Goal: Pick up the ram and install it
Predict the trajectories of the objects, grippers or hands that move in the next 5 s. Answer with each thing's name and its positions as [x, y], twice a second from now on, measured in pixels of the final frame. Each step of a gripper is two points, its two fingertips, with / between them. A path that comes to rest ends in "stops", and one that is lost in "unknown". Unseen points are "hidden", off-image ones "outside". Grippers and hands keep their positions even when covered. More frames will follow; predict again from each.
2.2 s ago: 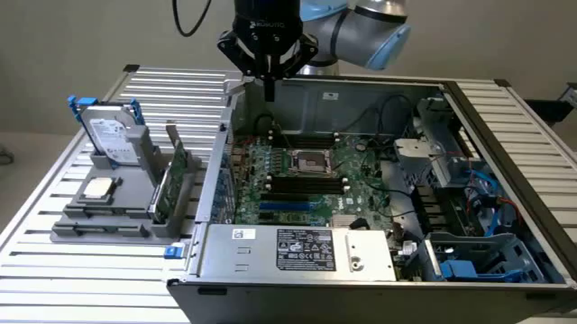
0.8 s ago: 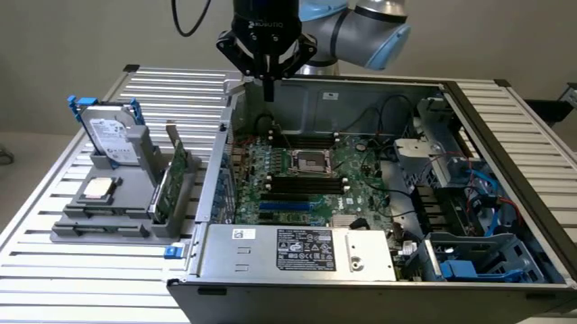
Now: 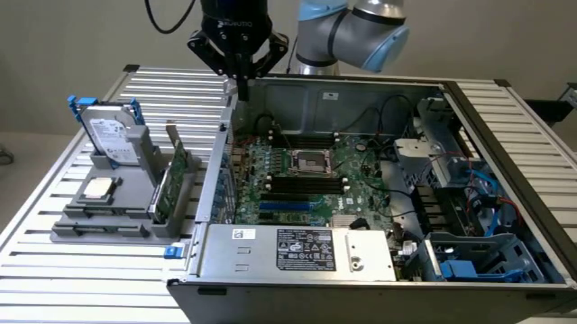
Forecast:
gripper: [247, 96]/[247, 96] [232, 95]/[231, 95] [216, 97]/[216, 97] [202, 99]/[202, 99] [194, 102]/[193, 102] [185, 105]/[185, 105] [175, 109]/[174, 109] [162, 112]/[162, 112] [149, 115]/[148, 115] [133, 118]/[133, 118] [118, 121]/[118, 121]

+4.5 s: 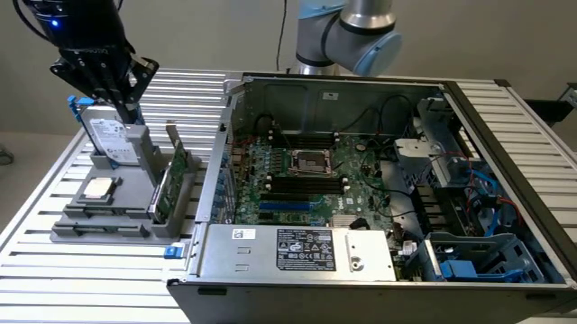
gripper: [133, 118]/[133, 118] [118, 121]/[118, 121] [104, 125]/[104, 125] [93, 130]/[92, 130] [86, 136]/[85, 136] [82, 139]/[81, 139] [80, 139]/[80, 139] [76, 142]/[76, 142] stops

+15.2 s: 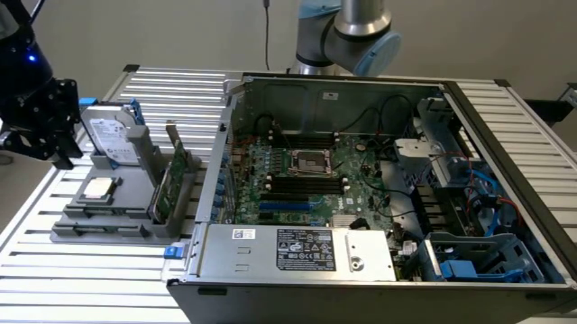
gripper: [73, 157]/[68, 164] [75, 161]/[67, 172] [76, 167]/[69, 178] [78, 173]/[71, 184] [80, 178]/[74, 189] [83, 182]/[77, 193] [85, 187]/[79, 198] [87, 192]/[81, 204] [88, 198]/[83, 209] [90, 203]/[84, 215] [92, 208]/[87, 220]

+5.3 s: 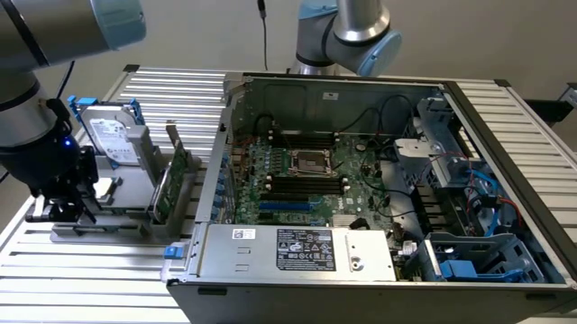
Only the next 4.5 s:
gripper: [93, 211]/[88, 222] [95, 214]/[91, 225] [98, 217]/[93, 228] [100, 220]/[95, 231] [103, 221]/[99, 232] stops

